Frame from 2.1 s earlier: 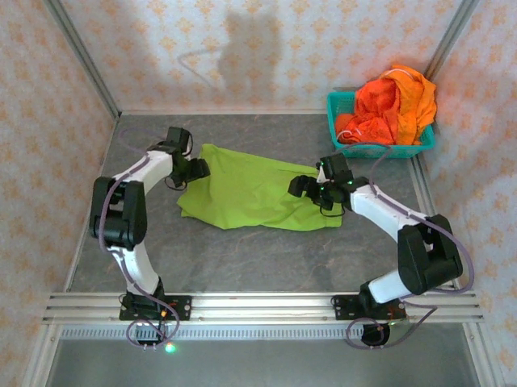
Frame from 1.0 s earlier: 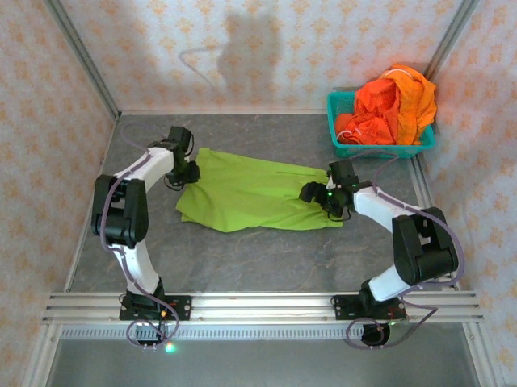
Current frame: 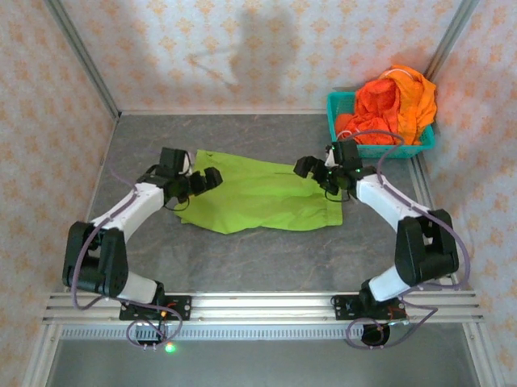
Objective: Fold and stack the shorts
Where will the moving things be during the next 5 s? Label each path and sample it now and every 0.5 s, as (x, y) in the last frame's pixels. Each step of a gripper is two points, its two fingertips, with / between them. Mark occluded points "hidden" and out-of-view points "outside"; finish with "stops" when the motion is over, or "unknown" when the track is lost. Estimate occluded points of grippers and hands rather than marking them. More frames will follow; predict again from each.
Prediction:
lime green shorts: (253, 193) (258, 191) (258, 195) (257, 196) (257, 196) (256, 196) (255, 195) (281, 200) (289, 204) (285, 206) (280, 208)
robot's left gripper: (196, 191)/(218, 180) (199, 208)/(220, 196) (190, 216)/(211, 203) (178, 197)/(199, 186) (183, 197)/(203, 188) stops
robot's right gripper: (298, 170)/(318, 182) (306, 170)/(325, 185) (304, 168)/(322, 184) (325, 152)/(349, 160) (330, 189)/(349, 196) (326, 194)/(341, 199) (330, 192)/(331, 192) (348, 184)/(349, 184) (371, 159)/(372, 159) (348, 154)/(349, 153) (286, 173)/(290, 168)

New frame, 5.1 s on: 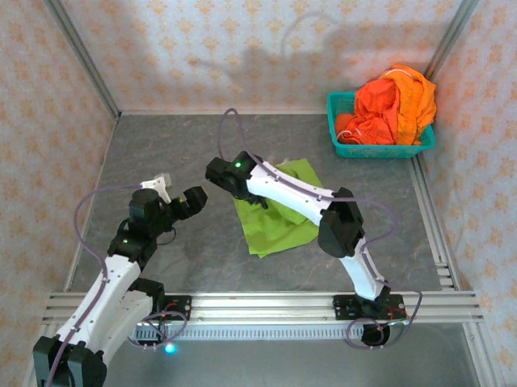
lime green shorts: (279, 208) (279, 208) (279, 208) (279, 208) (277, 205) (271, 215) (263, 227) (258, 231) (259, 231) (262, 233) (266, 233)
robot's left gripper: (182, 199)/(203, 190) (188, 197)/(206, 186) (237, 189)/(250, 182) (255, 191)/(259, 189) (266, 166)/(266, 166) (241, 204)/(241, 204) (232, 213)/(232, 213) (213, 189)/(233, 181) (227, 218)/(245, 206) (224, 213)/(244, 203) (222, 209)/(243, 201)
robot's right gripper: (265, 190)/(275, 181) (255, 187)/(281, 186) (256, 217)/(275, 217) (267, 221)/(273, 221) (272, 203)/(273, 203) (256, 235)/(258, 235) (234, 252)/(242, 252) (238, 237)/(257, 239) (270, 242)/(290, 249) (280, 227)/(307, 232) (296, 217)/(312, 218)

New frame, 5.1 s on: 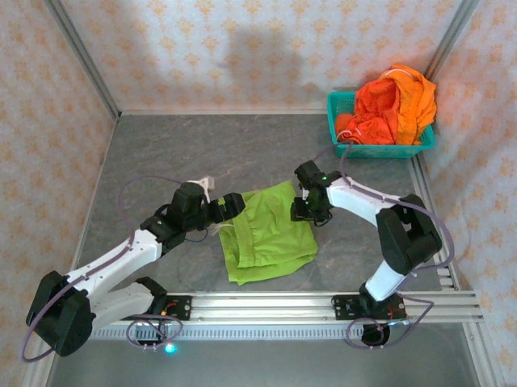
lime green shorts: (267, 233) (293, 228) (349, 218) (384, 215) (393, 214) stops
red-orange shorts: (372, 115) (372, 115) (372, 115) (372, 115) (372, 115) (372, 115) (372, 115) (370, 114) (366, 107) (352, 97) (299, 120)
robot's left gripper: (222, 209)/(243, 201) (222, 209)/(243, 201) (221, 209)/(242, 201) (220, 210)/(241, 202) (219, 207)/(240, 199) (217, 205)/(238, 198) (212, 206)/(233, 199) (210, 209)/(232, 202) (210, 210)/(231, 203) (209, 210)/(230, 202) (206, 208)/(228, 200)
robot's right gripper: (296, 219)/(309, 219) (318, 212)/(318, 212) (393, 199)/(394, 199) (422, 190)/(424, 190) (385, 144)/(416, 155) (355, 104)/(382, 113) (353, 127)/(369, 131) (361, 125)/(361, 125) (375, 75)/(375, 75) (371, 45)/(371, 45) (285, 39)/(285, 39)

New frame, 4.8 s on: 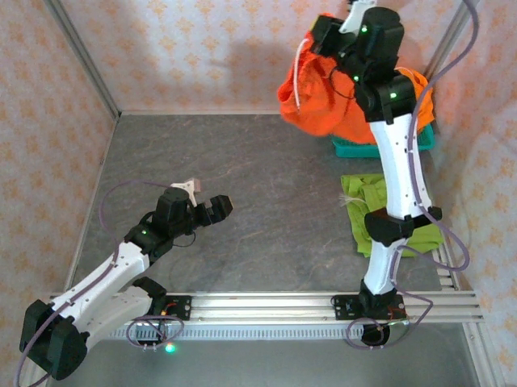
red-orange shorts: (333, 89) (248, 167) (254, 198) (254, 198) (254, 198) (250, 193) (242, 182) (239, 179) (239, 178) (252, 163) (236, 124)
robot's left gripper: (208, 209)/(230, 202) (200, 201)/(221, 195) (203, 203)/(224, 196) (197, 207)/(219, 196) (192, 209)/(214, 197) (188, 210)/(210, 197) (190, 211)/(206, 191) (213, 208)/(218, 184) (233, 211)/(233, 190) (227, 168)/(227, 168) (191, 72)/(191, 72)
robot's right gripper: (318, 20)/(319, 20) (274, 121)/(274, 120) (292, 160)/(313, 159) (277, 241)/(295, 229) (288, 254)/(296, 238) (293, 243)/(293, 243) (282, 182)/(282, 182) (279, 170)/(279, 170) (279, 168)/(279, 168) (298, 157)/(298, 157) (308, 76)/(308, 76)

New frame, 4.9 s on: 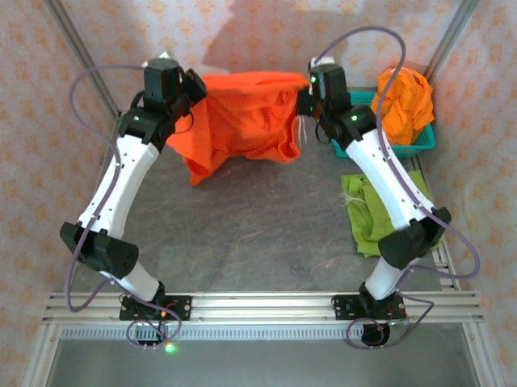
red-orange shorts: (237, 122) (233, 135) (247, 190) (249, 191) (249, 191) (250, 191) (250, 191) (250, 190) (251, 189) (240, 142) (227, 104)
robot's left gripper: (196, 81)/(196, 81) (197, 141)/(198, 141) (181, 216)/(209, 207) (187, 253)/(206, 241) (191, 266)/(204, 257) (196, 260)/(209, 252) (196, 260)/(210, 254) (199, 264)/(211, 260) (207, 247)/(207, 247) (178, 159)/(178, 159) (112, 41)/(112, 41)
robot's right gripper: (309, 93)/(309, 93) (305, 125)/(305, 125) (317, 191)/(317, 191) (322, 192)/(322, 192) (327, 192)/(327, 192) (328, 191)/(328, 191) (328, 191)/(328, 191) (329, 191)/(329, 191) (330, 191)/(330, 191) (316, 158)/(316, 158) (295, 42)/(295, 42)

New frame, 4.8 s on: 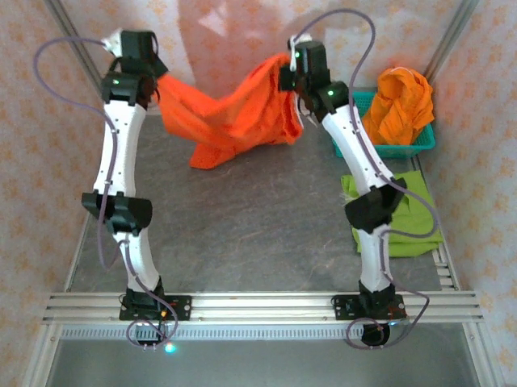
red-orange shorts: (233, 114) (218, 91) (224, 159) (221, 177) (216, 175) (217, 170) (221, 166) (224, 165) (228, 165) (233, 168) (238, 170)
robot's left gripper: (143, 68)/(143, 68) (97, 86)/(97, 86) (144, 182)/(144, 182) (119, 164)/(119, 164) (116, 164)/(116, 164) (120, 121)/(120, 121) (152, 96)/(152, 96) (163, 102)/(176, 101) (138, 115)/(168, 103) (176, 158)/(196, 143) (180, 175)/(199, 159)
robot's right gripper: (288, 69)/(288, 69) (313, 86)/(313, 86) (299, 189)/(299, 189) (275, 215)/(275, 215) (275, 233)/(275, 233) (287, 203)/(287, 203) (297, 192)/(297, 192) (300, 185)/(306, 185) (279, 165)/(298, 172) (242, 191)/(262, 197) (262, 194)/(282, 202)

